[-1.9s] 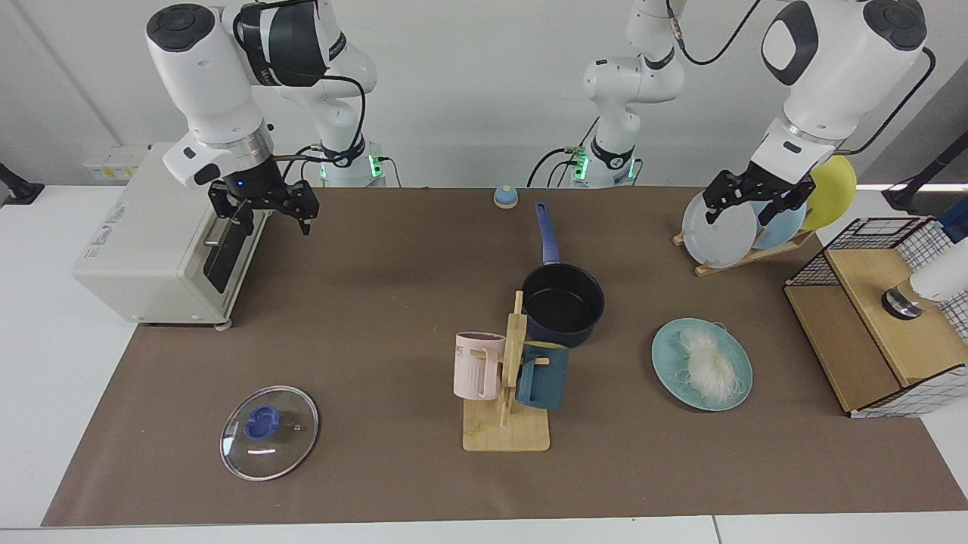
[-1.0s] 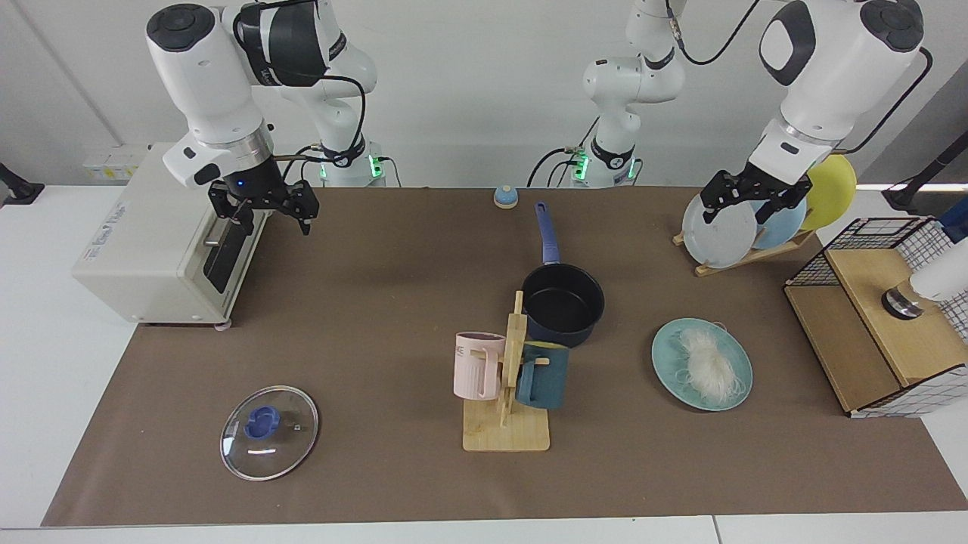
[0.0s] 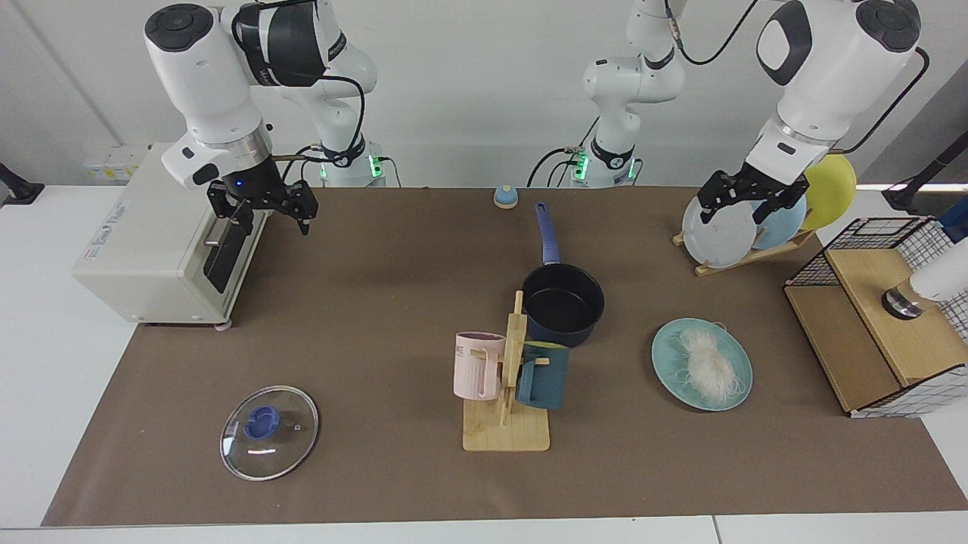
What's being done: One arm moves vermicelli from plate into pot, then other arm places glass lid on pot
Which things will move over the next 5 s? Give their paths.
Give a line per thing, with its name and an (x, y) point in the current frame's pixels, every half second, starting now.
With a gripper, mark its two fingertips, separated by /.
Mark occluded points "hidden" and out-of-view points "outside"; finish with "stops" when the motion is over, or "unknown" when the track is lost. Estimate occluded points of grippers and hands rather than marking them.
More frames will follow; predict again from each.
white vermicelli bundle: (708, 364) (708, 364) (708, 364) (708, 364) (708, 364) (708, 364) (709, 365) (719, 354) (728, 321) (666, 301) (596, 295)
robot's left gripper: (706, 220)/(755, 220) (705, 224)/(754, 224) (706, 276)/(754, 275) (695, 332)/(740, 330) (686, 361)/(729, 359) (681, 368)/(722, 365) (687, 370)/(711, 368) (695, 356)/(710, 355) (709, 314)/(724, 313) (655, 300)/(671, 300) (561, 280)/(576, 279)
robot's right gripper: (253, 232)/(305, 232) (253, 232)/(305, 232) (253, 232)/(305, 232) (253, 232)/(305, 232) (240, 237)/(293, 238) (228, 291)/(284, 293) (246, 395)/(297, 397) (245, 426)/(294, 428) (244, 428)/(293, 430) (243, 432)/(292, 435) (239, 433)/(288, 436)

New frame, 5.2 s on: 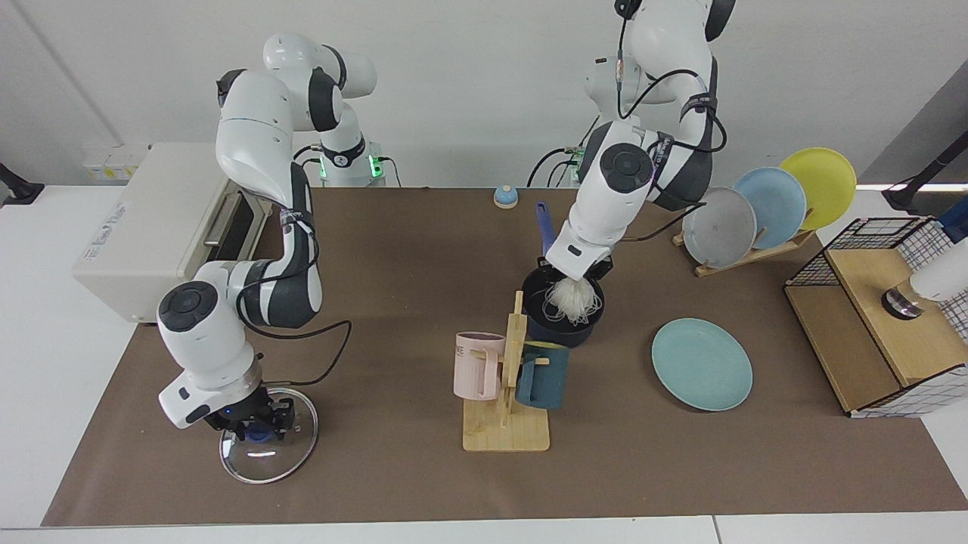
glass lid with blue knob: (268, 435) (269, 426) (266, 336) (305, 270) (403, 256) (504, 264) (563, 292) stops
robot's left gripper: (556, 287)/(570, 286) (548, 300)/(562, 299) (548, 302)/(573, 300) (557, 275)/(600, 271) (640, 261)/(688, 258) (709, 244)/(758, 241) (703, 239)/(752, 237) stops
robot's right gripper: (247, 437)/(281, 436) (248, 427)/(281, 425) (245, 318)/(281, 317) (254, 266)/(288, 265) (395, 238)/(428, 240) (510, 258)/(539, 261) (550, 282)/(578, 282) (550, 292)/(577, 292) (552, 294)/(579, 294) (547, 289)/(587, 288) (457, 247)/(509, 254)

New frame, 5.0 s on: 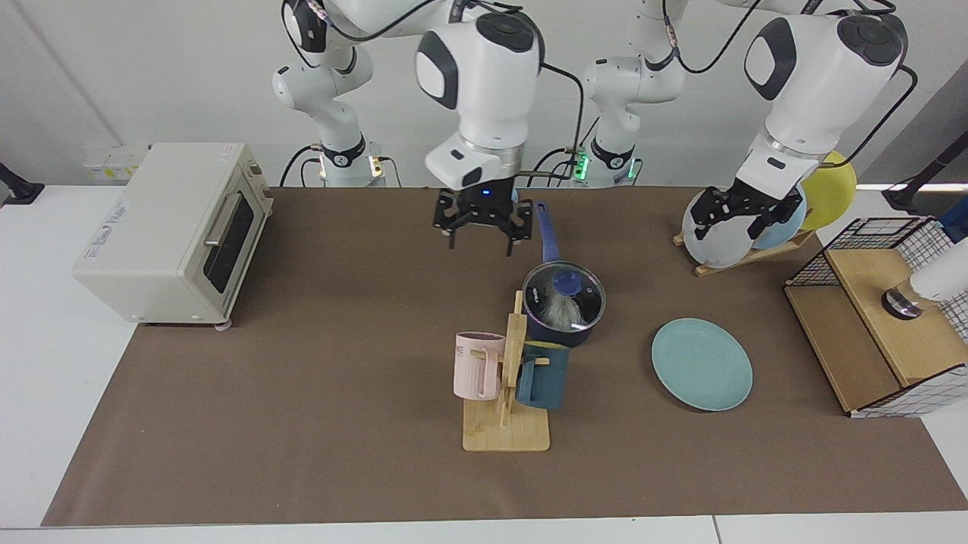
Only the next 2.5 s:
robot's right gripper: (449, 246)/(501, 253) (257, 247)/(312, 254) (224, 234)/(277, 237) (251, 229)/(303, 229) stops

